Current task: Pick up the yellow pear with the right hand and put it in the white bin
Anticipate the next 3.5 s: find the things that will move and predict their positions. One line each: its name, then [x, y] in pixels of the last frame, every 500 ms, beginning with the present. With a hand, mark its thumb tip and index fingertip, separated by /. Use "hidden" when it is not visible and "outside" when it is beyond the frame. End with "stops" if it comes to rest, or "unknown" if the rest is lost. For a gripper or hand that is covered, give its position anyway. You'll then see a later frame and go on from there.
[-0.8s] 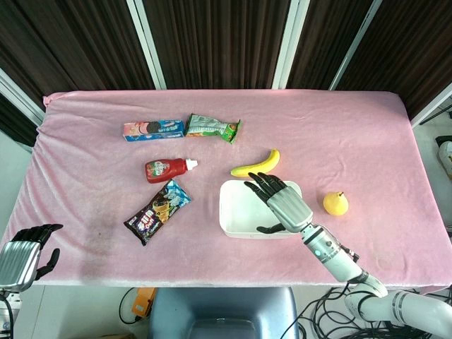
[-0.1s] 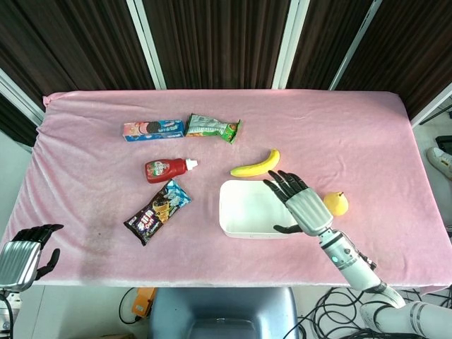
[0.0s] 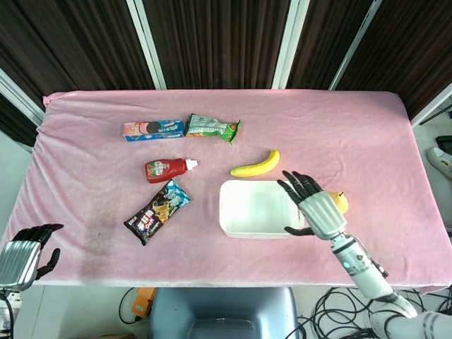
yellow pear: [335, 203] [335, 203] [335, 203] [337, 203] [340, 201] [338, 197] [311, 198] [281, 206]
right robot hand: [285, 228]/[278, 181] [332, 222]/[335, 176] [354, 216]/[364, 172] [340, 212]/[348, 174] [330, 210]/[337, 184] [324, 202]/[331, 186] [300, 205]/[302, 182] [276, 217]/[270, 185]

